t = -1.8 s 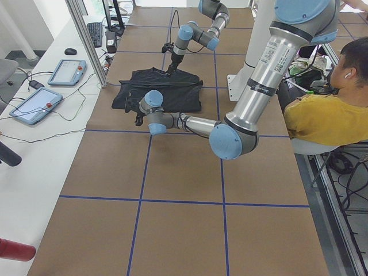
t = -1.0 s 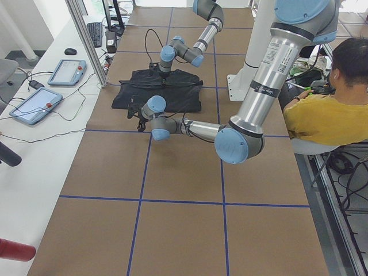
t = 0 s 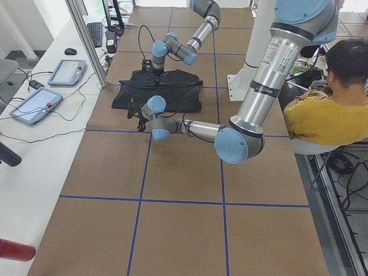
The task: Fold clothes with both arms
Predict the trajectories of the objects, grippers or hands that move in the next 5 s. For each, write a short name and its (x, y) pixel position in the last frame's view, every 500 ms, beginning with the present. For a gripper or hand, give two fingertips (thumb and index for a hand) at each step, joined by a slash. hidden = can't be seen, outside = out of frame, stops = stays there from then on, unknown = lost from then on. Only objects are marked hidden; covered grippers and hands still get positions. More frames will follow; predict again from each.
human hand on the left: (308, 95)/(311, 91) (306, 95)/(308, 91) (305, 95)/(306, 92) (305, 96)/(306, 93) (305, 97)/(306, 94) (305, 98)/(306, 94) (305, 98)/(306, 94) (305, 97)/(303, 94) (304, 97)/(300, 94) stops
human hand on the right: (316, 95)/(311, 93) (310, 92)/(306, 90) (305, 89)/(300, 87) (305, 89)/(301, 87) (307, 90)/(303, 87) (309, 91)/(305, 88) (310, 91)/(306, 88) (311, 92)/(308, 89) outside outside outside
robot's left gripper: (138, 127)/(140, 113) (139, 129)/(141, 115) (139, 128)/(141, 114) (139, 127)/(141, 113) (140, 126)/(142, 112) (140, 126)/(142, 112) (142, 122)/(144, 108) stops
robot's right gripper: (157, 87)/(158, 77) (157, 88)/(157, 79) (156, 87)/(157, 78) (158, 81)/(158, 72) (166, 66)/(165, 57) (171, 59)/(170, 50) (175, 71)/(180, 64) (189, 76)/(198, 73) (194, 77)/(203, 75) (193, 78)/(202, 77) (194, 80)/(203, 78)

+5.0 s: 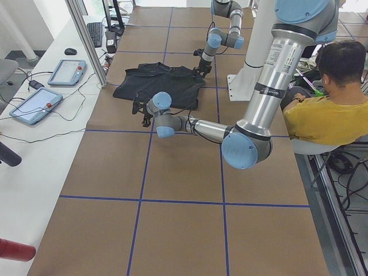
black t-shirt: (160, 85) (160, 85) (161, 85) (162, 84) (164, 84) (165, 82) (167, 81) stops
robot's left gripper: (143, 122)/(145, 108) (143, 122)/(145, 108) (143, 122)/(146, 107) (144, 120)/(146, 106) (160, 108)/(159, 93) (191, 100)/(187, 86) (205, 98)/(200, 87) (212, 99)/(208, 90) stops
robot's right gripper: (194, 80)/(203, 78) (196, 80)/(202, 79) (197, 80)/(201, 79) (199, 78)/(199, 78) (201, 72)/(201, 72) (202, 70)/(202, 70) (203, 68)/(203, 68) stops

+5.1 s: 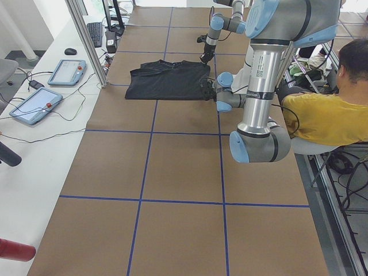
black t-shirt: (168, 81) (168, 81) (168, 81) (169, 80) (171, 79) (169, 79) (166, 79) (163, 79) (161, 79) stops
human hand on the left: (302, 95)/(300, 93) (302, 94)/(300, 92) outside outside (316, 93)/(312, 91) stops
robot's left gripper: (212, 98)/(209, 91) (211, 99)/(208, 92) (210, 97)/(208, 93) (208, 93)/(208, 93) (209, 84)/(209, 84) (211, 74)/(211, 74) (193, 72)/(193, 71) (166, 76)/(166, 76) (151, 77)/(151, 77) (135, 87)/(134, 83) (130, 91)/(127, 78)
robot's right gripper: (204, 67)/(205, 67) (204, 66)/(205, 66) (204, 66)/(205, 66) (204, 66)/(205, 66) (206, 64)/(206, 64) (208, 54)/(208, 54) (189, 50)/(190, 50) (168, 51)/(169, 51) (160, 53)/(161, 53) (143, 59)/(145, 58) (131, 55)/(140, 52)

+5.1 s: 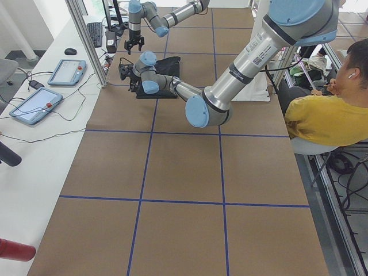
human hand on the left: (316, 93)/(312, 91) (316, 93)/(313, 91) (316, 93)/(313, 90) outside outside outside outside outside (309, 96)/(311, 93) stops
robot's left gripper: (129, 90)/(127, 77) (131, 102)/(134, 89) (130, 136)/(139, 123) (130, 171)/(142, 156) (131, 191)/(143, 173) (133, 191)/(144, 173) (132, 190)/(144, 172) (131, 188)/(143, 170) (130, 187)/(142, 169) stops
robot's right gripper: (130, 54)/(140, 51) (139, 42)/(146, 37) (159, 21)/(161, 16) (173, 7)/(173, 2) (177, 4)/outside (178, 4)/outside (178, 4)/outside (177, 3)/outside (177, 3)/outside (178, 5)/outside (179, 6)/(178, 1)

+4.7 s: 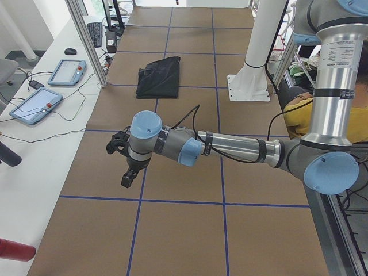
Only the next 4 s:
robot's left gripper: (128, 184)/(141, 166) (131, 186)/(143, 168) (133, 185)/(145, 167) (137, 188)/(148, 169) (143, 191)/(153, 172) (144, 193)/(154, 174) (144, 194)/(154, 175) (143, 192)/(154, 173) (139, 189)/(151, 170)

